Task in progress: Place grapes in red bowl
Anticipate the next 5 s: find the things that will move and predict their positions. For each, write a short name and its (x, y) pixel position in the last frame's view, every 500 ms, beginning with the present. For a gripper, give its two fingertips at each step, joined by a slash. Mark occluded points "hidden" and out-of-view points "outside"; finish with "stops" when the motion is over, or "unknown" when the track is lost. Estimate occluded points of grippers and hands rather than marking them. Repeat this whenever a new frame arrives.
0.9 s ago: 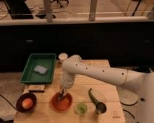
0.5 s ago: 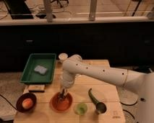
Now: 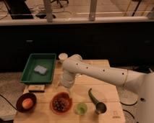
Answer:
robot gripper: (56, 88)/(70, 98) (62, 92)/(65, 94) (57, 88)/(69, 96) stops

